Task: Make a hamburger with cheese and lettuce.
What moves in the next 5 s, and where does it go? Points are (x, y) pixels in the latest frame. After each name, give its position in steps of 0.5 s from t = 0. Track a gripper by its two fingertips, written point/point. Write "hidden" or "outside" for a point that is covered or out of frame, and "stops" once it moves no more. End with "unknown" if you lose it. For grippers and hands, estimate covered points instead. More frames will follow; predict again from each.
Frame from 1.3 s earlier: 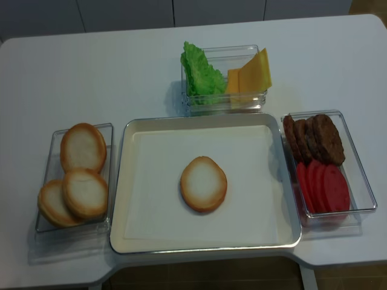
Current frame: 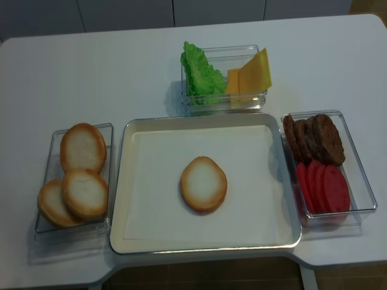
black robot gripper: outside outside outside (309, 59)/(318, 62) (254, 52)/(262, 56) (199, 49)/(206, 54) (185, 57)/(196, 62) (184, 55)/(197, 62) (183, 55)/(195, 62) stops

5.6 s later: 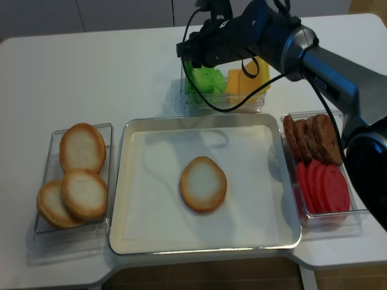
green lettuce leaf: (195, 72) (195, 72) (195, 71) (195, 71) (196, 71) (195, 72) (195, 72) (194, 71) (193, 66) (193, 61) (206, 58)
black robot gripper: (182, 59)/(197, 66) (183, 55)/(198, 63) (185, 54)/(196, 60) (187, 53)/(192, 55) (187, 39)/(192, 41) (184, 63)/(198, 71) (183, 63)/(196, 70) (186, 64)/(193, 68) (188, 58)/(192, 60) (189, 50)/(193, 52) (206, 37)/(211, 39)

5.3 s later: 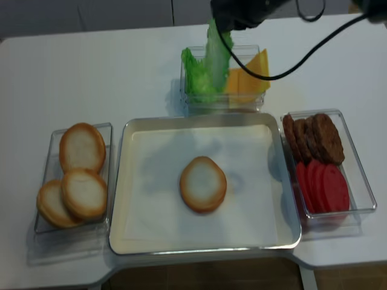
green lettuce leaf: (218, 56) (239, 92) (234, 141) (225, 154) (225, 153) (235, 149) (237, 148) (234, 148) (230, 151) (223, 155) (215, 160)
black robot gripper: (221, 28)/(225, 30) (239, 69)/(243, 70) (232, 119)/(237, 121) (222, 134)/(227, 136) (223, 135)/(226, 136) (232, 132)/(236, 133) (234, 131)/(237, 132) (230, 132)/(234, 133) (225, 134)/(229, 135) (218, 138)/(221, 139) (209, 143)/(213, 144)

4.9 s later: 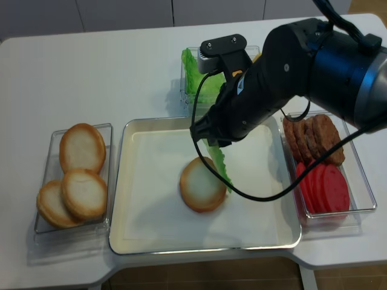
green lettuce leaf: (216, 159) (211, 166) (206, 173) (202, 181) (199, 185) stops
black robot gripper: (210, 141)/(213, 143) (206, 149)/(210, 150) (202, 152)/(210, 152) (198, 154)/(209, 154) (204, 152)/(219, 153) (230, 137)/(249, 140) (325, 96)/(347, 100) outside outside outside outside

